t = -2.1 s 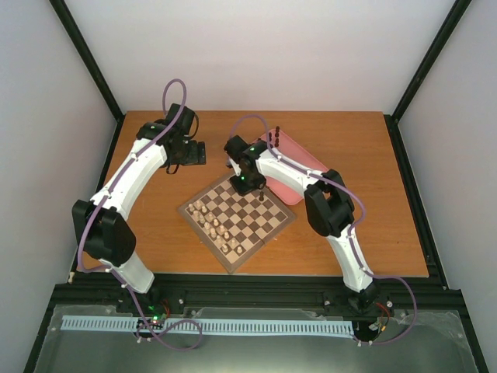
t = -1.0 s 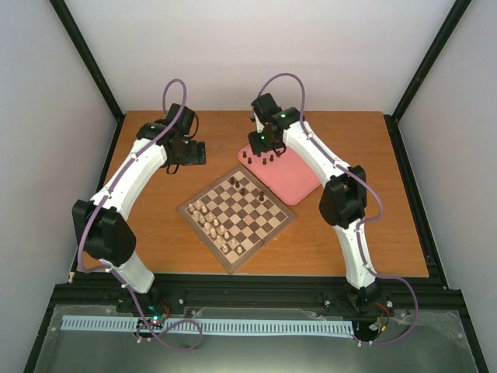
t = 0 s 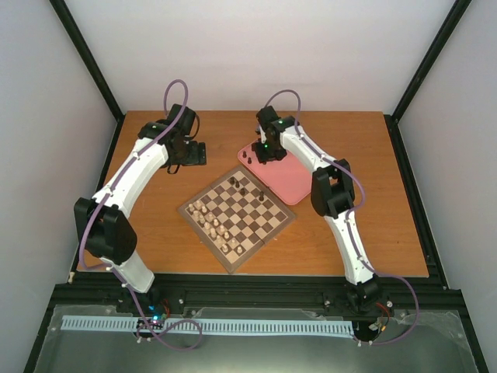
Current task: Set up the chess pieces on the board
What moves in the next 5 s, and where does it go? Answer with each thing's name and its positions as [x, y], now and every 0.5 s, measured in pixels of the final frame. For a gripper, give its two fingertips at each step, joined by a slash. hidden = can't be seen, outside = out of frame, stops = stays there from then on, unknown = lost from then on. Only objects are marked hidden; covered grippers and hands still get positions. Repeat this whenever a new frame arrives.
robot's right gripper: [259, 161]/[269, 160] [261, 165]/[269, 164] [261, 163]/[266, 162] [263, 163]/[264, 163] [256, 166]/[257, 166] [251, 194]/[252, 193] [250, 194]/[251, 194] [250, 197]/[251, 197] [249, 197]/[251, 196] [248, 198]/[253, 195] [243, 181]/[254, 176]

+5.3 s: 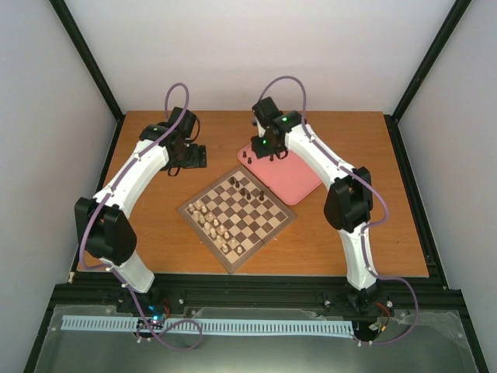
robot's right gripper: [257, 153]/[268, 150] [267, 159]/[275, 157] [266, 161]/[275, 159] [267, 158]/[274, 157] [269, 161]/[273, 160] [272, 159]/[272, 159] [267, 147]/[276, 145] [264, 155]/[272, 153] stops

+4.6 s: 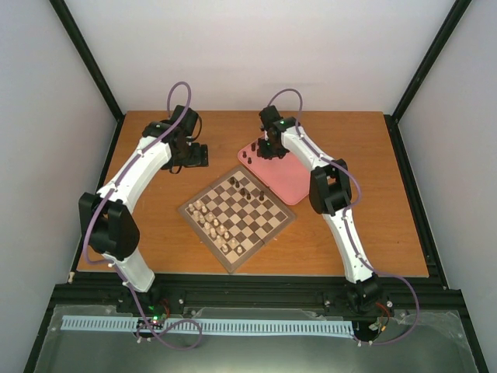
robot's right gripper: [267, 156]/[273, 154] [267, 158]/[273, 157] [269, 158]/[271, 158] [274, 151]/[276, 151] [264, 172]/[265, 171] [256, 202]/[258, 201] stops

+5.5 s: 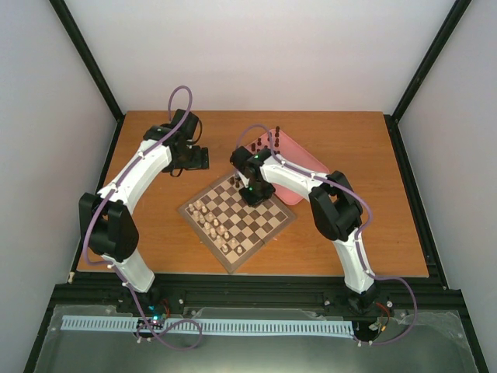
robot's right gripper: [254, 205]/[258, 203] [253, 206]/[259, 202] [244, 175]/[259, 169] [268, 142]/[286, 141] [269, 149]/[284, 147] [271, 152]/[283, 151] [275, 154]/[281, 153] [279, 154]/[281, 154] [293, 160]/[295, 160] [281, 202]/[282, 202] [269, 206]/[270, 205]

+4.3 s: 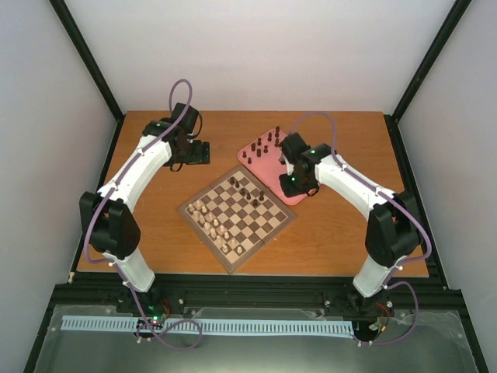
robot's right gripper: [291, 192]/[292, 191] [271, 204]/[272, 204] [263, 205]/[265, 205] [260, 207]/[262, 207] [260, 209]/[262, 208] [259, 210]/[263, 208] [255, 200]/[265, 195] [251, 152]/[273, 147] [244, 152]/[262, 149] [244, 163]/[256, 161] [244, 162]/[252, 160]

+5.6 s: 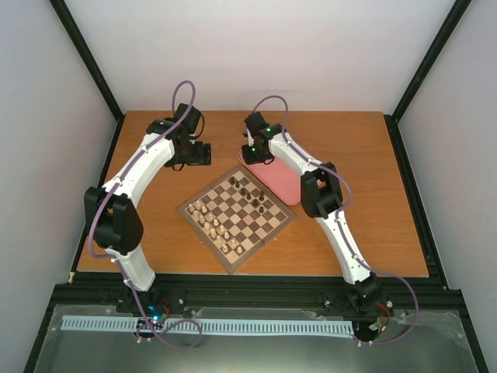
robot's right gripper: [249, 161]/[250, 161] [252, 159]/[253, 159] [277, 185]/[278, 184] [273, 214]/[275, 214] [267, 217]/[269, 216] [265, 217]/[267, 216] [266, 216]/[268, 215] [263, 218]/[272, 213] [262, 192]/[276, 185] [244, 153]/[256, 149] [240, 154]/[249, 152]

